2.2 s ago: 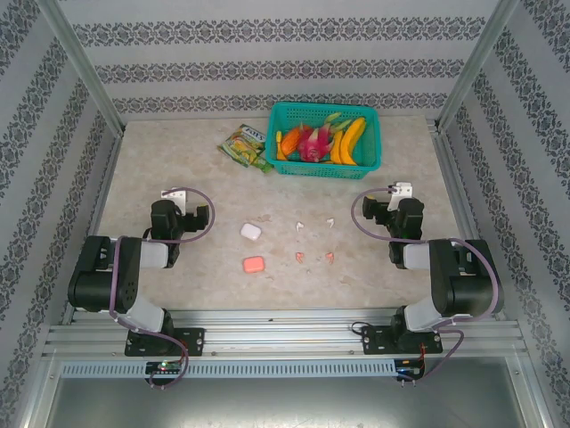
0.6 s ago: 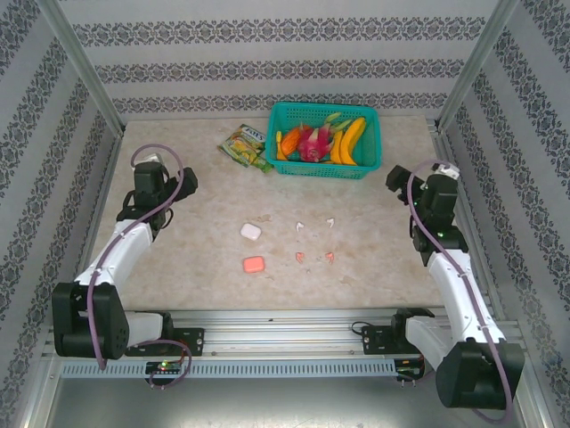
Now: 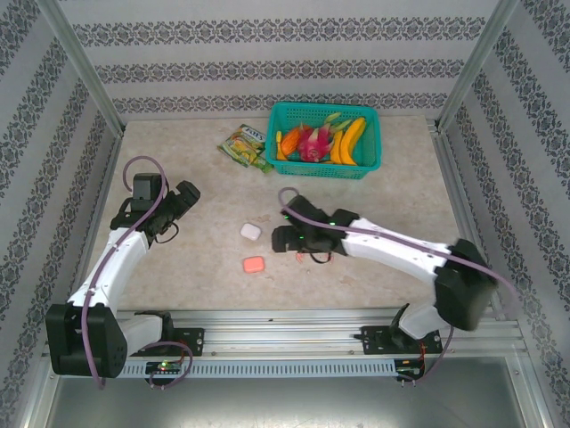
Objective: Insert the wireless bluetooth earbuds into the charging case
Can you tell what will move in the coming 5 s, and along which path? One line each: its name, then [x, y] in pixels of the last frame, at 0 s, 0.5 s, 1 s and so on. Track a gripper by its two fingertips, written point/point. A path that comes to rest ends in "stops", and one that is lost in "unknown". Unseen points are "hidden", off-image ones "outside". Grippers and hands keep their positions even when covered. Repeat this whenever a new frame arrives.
pink charging case: [254, 264] [254, 264] [254, 264] [254, 264] [254, 264] [256, 252] [261, 224] [266, 201] stops
robot's left gripper: [171, 215]/[194, 194] [165, 220]/[185, 196] [166, 221]/[185, 196] [167, 219]/[186, 195] [168, 220]/[187, 195] [172, 222]/[190, 198] [198, 235]/[213, 215] [229, 227]/[246, 217] [247, 211]/[260, 206] [253, 203]/[261, 201] [255, 202]/[259, 200]
robot's right gripper: [280, 242]/[308, 242] [244, 258]/[271, 254] [242, 262]/[268, 258] [246, 265]/[269, 261] [246, 265]/[267, 262] [248, 260]/[267, 259] [259, 216]/[277, 221] [259, 194]/[274, 204] [253, 191]/[266, 203] stops

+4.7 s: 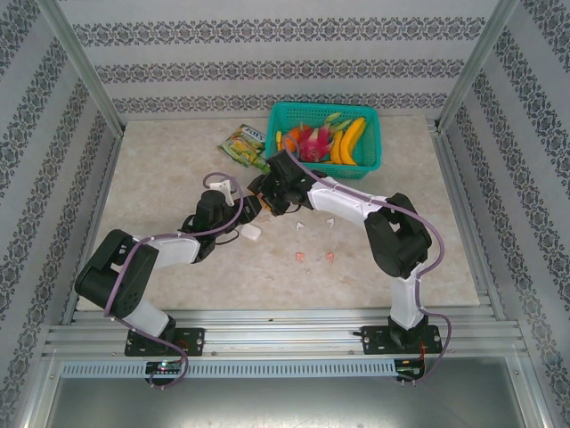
pink charging case: [265, 201] [263, 199] [263, 198] [265, 184] [268, 190] hidden hidden hidden [230, 194] hidden hidden
robot's left gripper: [254, 203]/[260, 201] [255, 201]/[259, 200] [258, 202]/[262, 201] [259, 186]/[262, 186] [264, 191]/[266, 191] [263, 191]/[265, 191] [263, 188]/[263, 188] [222, 190]/[245, 182] [195, 199]/[220, 183] [184, 204]/[207, 184] [185, 212]/[207, 191]
robot's right gripper: [253, 192]/[265, 205] [254, 191]/[265, 204] [263, 178]/[279, 197] [290, 187]/[308, 192] [276, 194]/[292, 194] [275, 191]/[290, 191] [282, 193]/[297, 195] [274, 205]/[292, 210] [259, 220]/[282, 225] [238, 223]/[263, 230] [241, 227]/[265, 233]

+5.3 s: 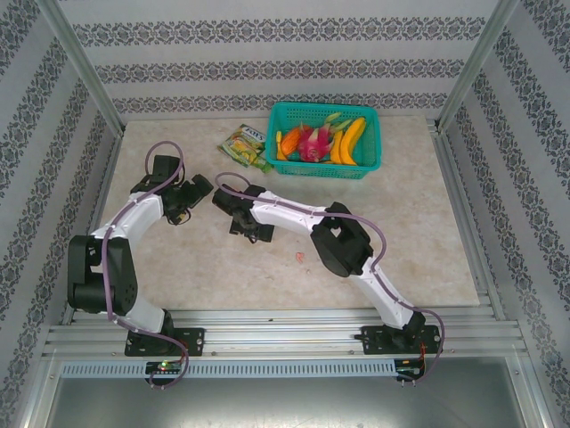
white charging case: [251, 232] hidden hidden hidden [263, 202] [263, 204] [264, 202] stops
robot's left gripper: [186, 212]/[207, 191] [187, 216]/[208, 195] [188, 221]/[209, 199] [194, 224]/[213, 203] [230, 228]/[246, 216] [247, 215]/[257, 210] [251, 206]/[259, 202] [253, 205]/[261, 201] [253, 209]/[262, 204] [256, 204]/[263, 200] [257, 204]/[264, 200]
robot's right gripper: [244, 230]/[265, 235] [246, 231]/[266, 236] [247, 233]/[267, 236] [259, 222]/[276, 227] [258, 193]/[272, 203] [256, 197]/[269, 210] [256, 195]/[267, 208] [257, 195]/[267, 209] stops

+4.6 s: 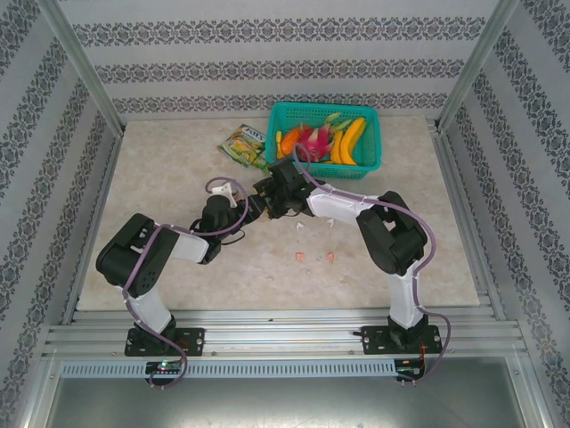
white charging case: [260, 200] [261, 200] [261, 200] [261, 199] [262, 198] [263, 198] [263, 198] [263, 197] [264, 194] [265, 192] [264, 189]
robot's left gripper: [256, 203]/[264, 199] [258, 202]/[264, 199] [260, 202]/[264, 200] [261, 203]/[265, 202] [258, 199]/[260, 198] [261, 200]/[263, 199] [261, 202]/[263, 202] [260, 200]/[263, 200] [260, 199]/[263, 199] [262, 195]/[264, 194] [262, 192]/[264, 192]
robot's right gripper: [257, 192]/[264, 208] [256, 191]/[263, 207] [257, 191]/[264, 207] [258, 186]/[268, 208] [288, 179]/[304, 194] [272, 200]/[289, 202] [269, 202]/[285, 204] [275, 198]/[290, 201] [282, 201]/[294, 205] [275, 195]/[280, 199] [269, 192]/[272, 195]

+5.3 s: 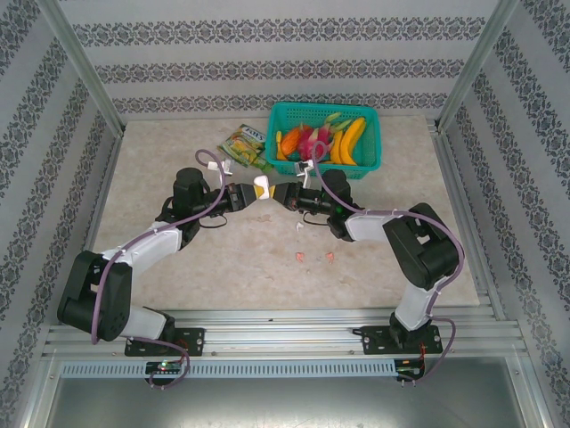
white charging case: [262, 187] [263, 185] [281, 177] [285, 185] [288, 194] [290, 199] [291, 204] [289, 207] [287, 211] [268, 193] [257, 182]
robot's left gripper: [260, 191]/[262, 191] [257, 190]/[264, 189] [241, 163]/[263, 164] [228, 168]/[254, 179] [257, 186]/[272, 199] [277, 201]/[284, 211] [283, 206]/[287, 213] [286, 209]/[288, 211] [285, 216]/[286, 218] [267, 198]/[271, 200] [257, 189]/[262, 191]
robot's right gripper: [268, 192]/[268, 192] [268, 191]/[268, 191] [287, 185]/[287, 185] [294, 188]/[294, 188] [302, 190]/[302, 190] [303, 200]/[303, 200] [300, 202]/[300, 202] [299, 203]/[299, 203] [304, 196]/[322, 186] [330, 202]/[351, 203] [316, 230]/[337, 234]

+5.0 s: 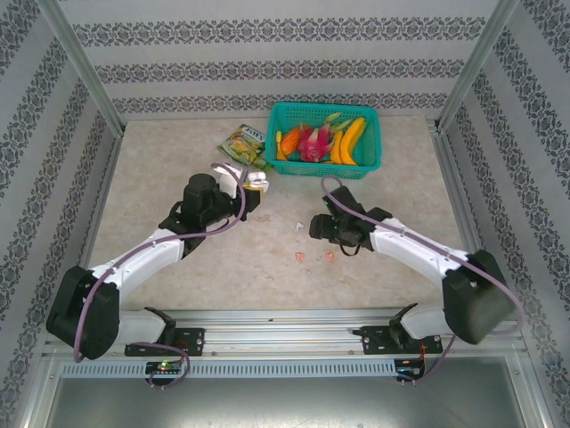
white charging case: [257, 182] [253, 174] [246, 173] [245, 173] [244, 173] [245, 173] [245, 174] [248, 175] [258, 180] [271, 183] [284, 179]
robot's left gripper: [257, 188]/[262, 191] [253, 180]/[258, 182] [246, 180]/[251, 182] [246, 180]/[251, 183] [245, 180]/[250, 183] [245, 180]/[250, 182] [246, 181]/[251, 183] [247, 182]/[251, 184] [252, 186]/[257, 189] [275, 195]/[279, 200] [283, 184]/[287, 188]
robot's right gripper: [316, 230]/[337, 235] [301, 220]/[321, 225] [298, 222]/[316, 227] [295, 223]/[310, 228] [296, 225]/[309, 229] [297, 224]/[308, 227] [298, 223]/[305, 225] [295, 217]/[302, 219] [301, 196]/[308, 198] [307, 166]/[314, 168] [301, 160]/[308, 161]

